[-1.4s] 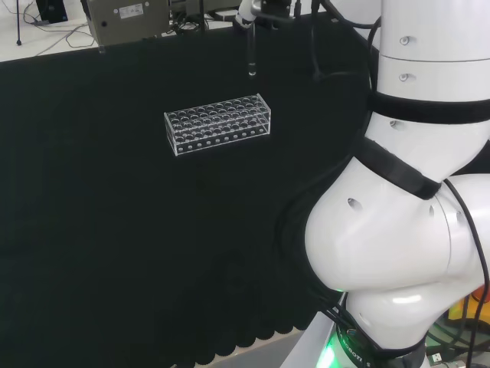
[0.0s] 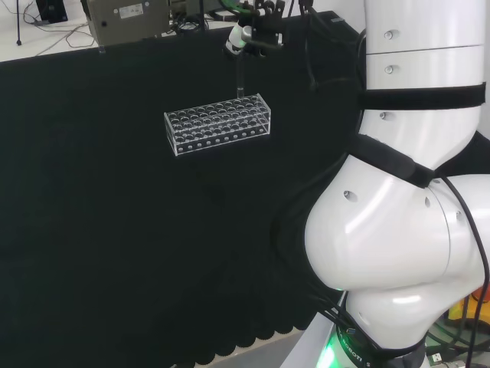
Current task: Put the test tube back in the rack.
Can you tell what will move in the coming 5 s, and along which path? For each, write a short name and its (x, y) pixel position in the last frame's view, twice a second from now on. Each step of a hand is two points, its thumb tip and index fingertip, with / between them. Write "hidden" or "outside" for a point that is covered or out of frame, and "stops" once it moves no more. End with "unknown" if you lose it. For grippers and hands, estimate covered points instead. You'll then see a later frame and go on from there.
clear glass test tube: (240, 71) (240, 78) (240, 79) (240, 80) (240, 81) (241, 84) (240, 90) (239, 97) (238, 104) stops
five-fingered robot hand: (231, 56)/(244, 52) (232, 61)/(245, 58) (231, 63)/(244, 59) (231, 63)/(244, 60) (232, 65)/(245, 61) (233, 67)/(246, 64) (231, 74)/(245, 71) (230, 83)/(244, 79) (227, 93)/(242, 87) (228, 96)/(243, 90) (230, 97)/(243, 90)

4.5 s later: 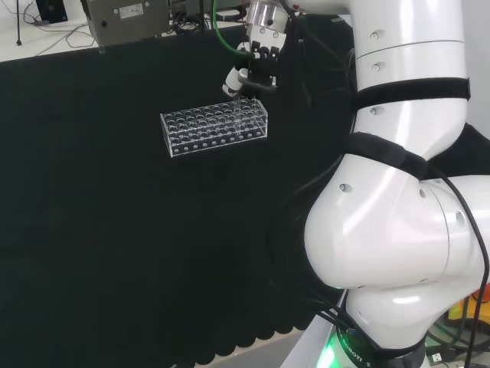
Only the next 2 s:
five-fingered robot hand: (228, 96)/(243, 90) (230, 97)/(243, 90) (230, 90)/(245, 85) (224, 77)/(245, 69) (204, 42)/(249, 43)

